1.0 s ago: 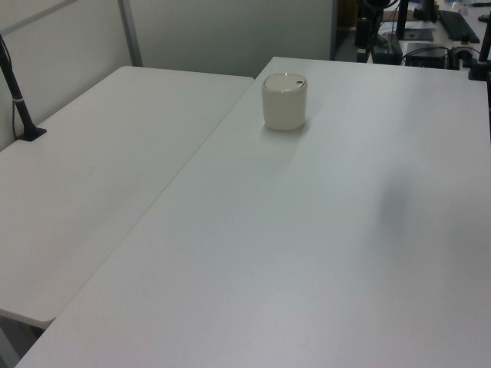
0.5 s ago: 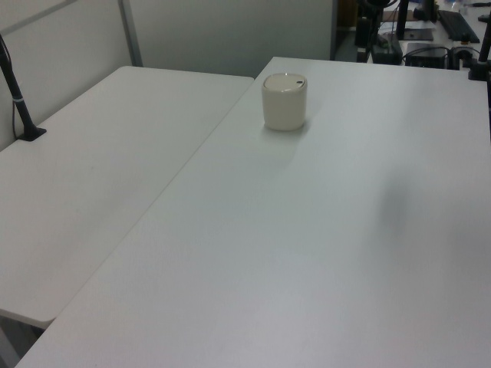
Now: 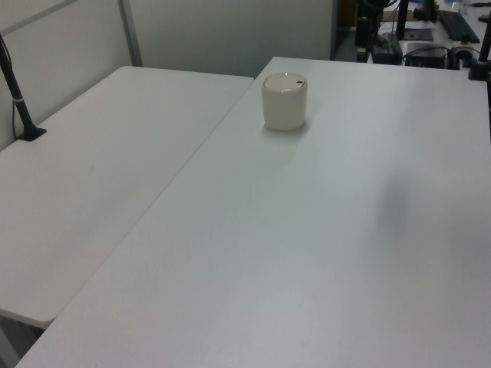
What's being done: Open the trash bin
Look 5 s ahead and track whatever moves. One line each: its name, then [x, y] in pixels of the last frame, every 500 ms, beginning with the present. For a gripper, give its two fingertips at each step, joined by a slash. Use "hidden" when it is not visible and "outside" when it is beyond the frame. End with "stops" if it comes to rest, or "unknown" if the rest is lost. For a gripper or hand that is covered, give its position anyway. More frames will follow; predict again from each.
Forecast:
gripper: [371, 44]/[362, 61] [371, 44]/[362, 60] [374, 36]/[367, 52] [341, 48]/[336, 55] [308, 51]/[308, 51] [295, 68]/[294, 68] [292, 74]/[291, 74] [294, 76]/[294, 76] [298, 80]/[297, 80] [300, 58]/[300, 58] [323, 33]/[322, 33]

